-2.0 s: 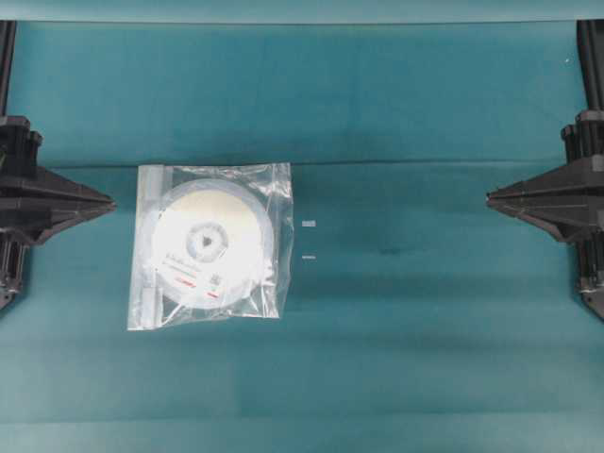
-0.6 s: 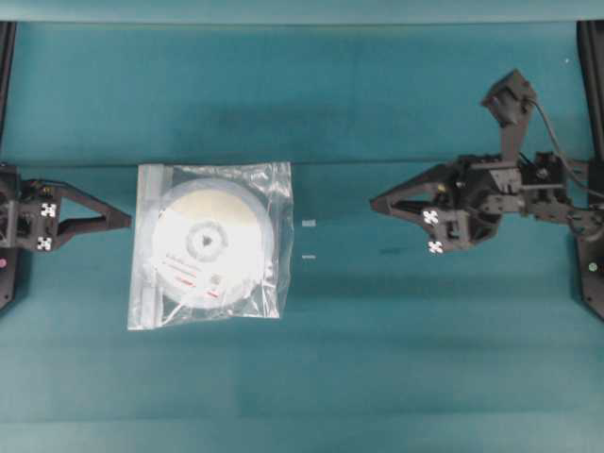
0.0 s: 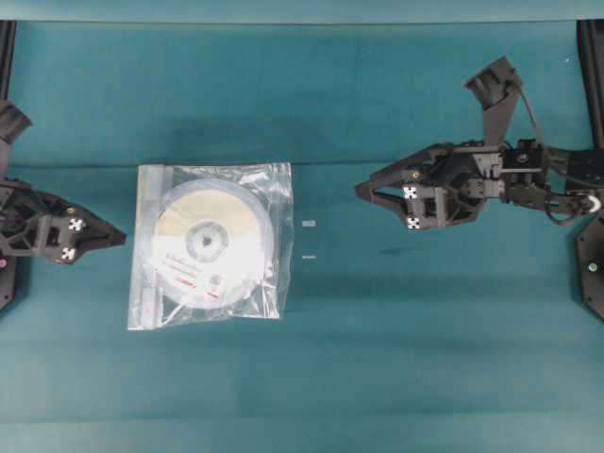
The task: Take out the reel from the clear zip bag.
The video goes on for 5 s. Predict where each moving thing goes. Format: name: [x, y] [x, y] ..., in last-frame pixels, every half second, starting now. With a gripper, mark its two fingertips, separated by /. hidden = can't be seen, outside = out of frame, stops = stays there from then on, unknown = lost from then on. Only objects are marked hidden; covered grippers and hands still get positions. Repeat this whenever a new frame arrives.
white reel: [207, 243] [207, 243] [207, 243] [207, 243] [207, 243] [208, 244] [211, 246] [215, 247] stops
robot's left gripper: [132, 235]/[145, 245] [129, 248]/[156, 253] [147, 250]/[174, 254] [163, 248]/[190, 251] [170, 247]/[192, 250] [170, 248]/[190, 250] [178, 249]/[186, 251] [177, 250]/[185, 251] [178, 248]/[179, 248] stops
robot's right gripper: [358, 191]/[381, 171] [350, 188]/[375, 170] [350, 188]/[375, 170] [350, 188]/[375, 170] [350, 189]/[375, 171] [350, 193]/[374, 175] [350, 196]/[374, 177] [345, 224]/[373, 210] [297, 256]/[331, 242] [287, 255]/[320, 243] [283, 253]/[313, 243]

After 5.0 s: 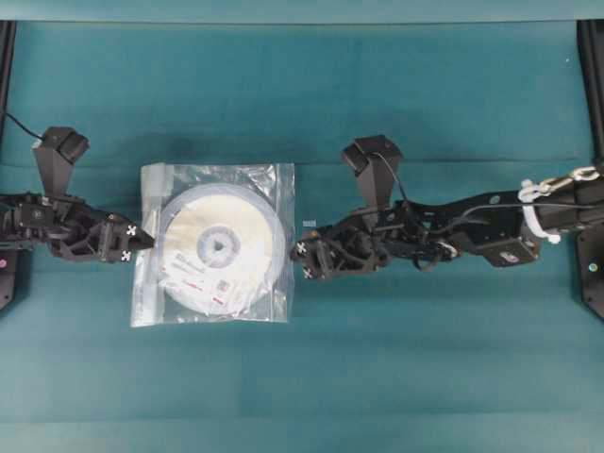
white reel: [218, 249] [218, 249] [216, 249] [213, 249] [211, 250] [210, 250] [212, 252] [216, 254] [231, 255] [246, 257] [277, 257]
robot's right gripper: [283, 253]/[313, 242] [265, 229]/[296, 222] [255, 234]/[287, 228] [252, 234]/[280, 228] [257, 236]/[278, 232] [255, 234]/[275, 230] [261, 233]/[265, 232] [272, 239]/[276, 238] [286, 241]/[290, 240] [302, 241]/[306, 240] [335, 242]/[339, 241]

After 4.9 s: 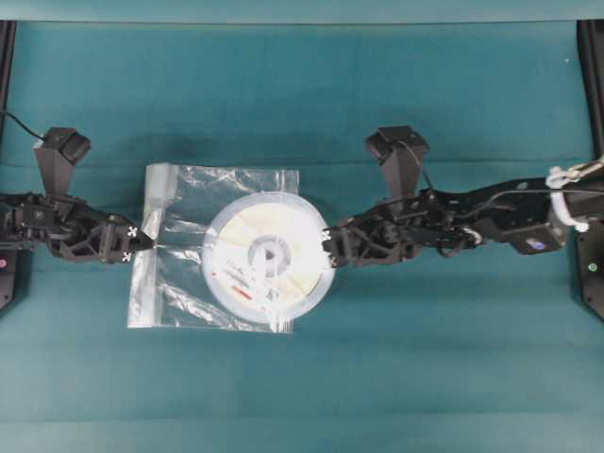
white reel: [269, 257] [299, 257] [321, 255] [340, 252] [352, 254] [361, 255] [369, 255] stops
robot's right gripper: [326, 242]/[329, 241] [359, 241]/[362, 240] [377, 239]/[381, 238] [399, 236]/[402, 235] [412, 239]/[416, 238] [420, 237]/[424, 236] [431, 239]/[435, 238] [431, 236]/[435, 236] [431, 234]/[436, 233] [413, 238]/[449, 232] [411, 237]/[447, 231]

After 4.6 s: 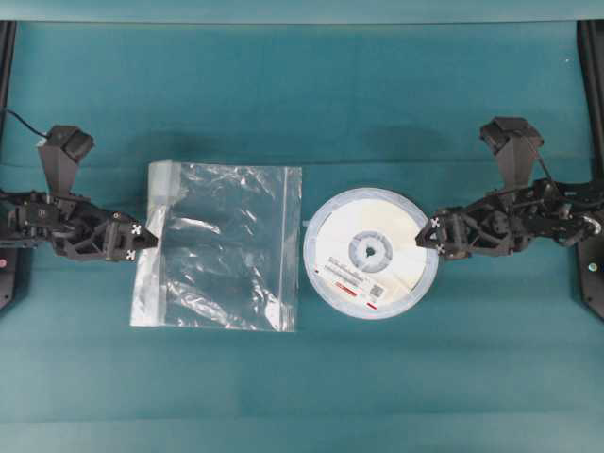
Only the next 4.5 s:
robot's left gripper: [184, 245]/[185, 245] [179, 243]/[190, 247] [176, 240]/[194, 246] [152, 231]/[168, 243] [129, 216]/[138, 238] [128, 210]/[134, 240] [131, 214]/[130, 260] [130, 219]/[129, 267] stops
robot's right gripper: [413, 238]/[449, 232] [410, 237]/[446, 230] [409, 234]/[444, 228] [415, 223]/[444, 214] [422, 222]/[445, 198] [427, 226]/[445, 192] [443, 255]/[455, 206] [449, 270]/[456, 215] stops

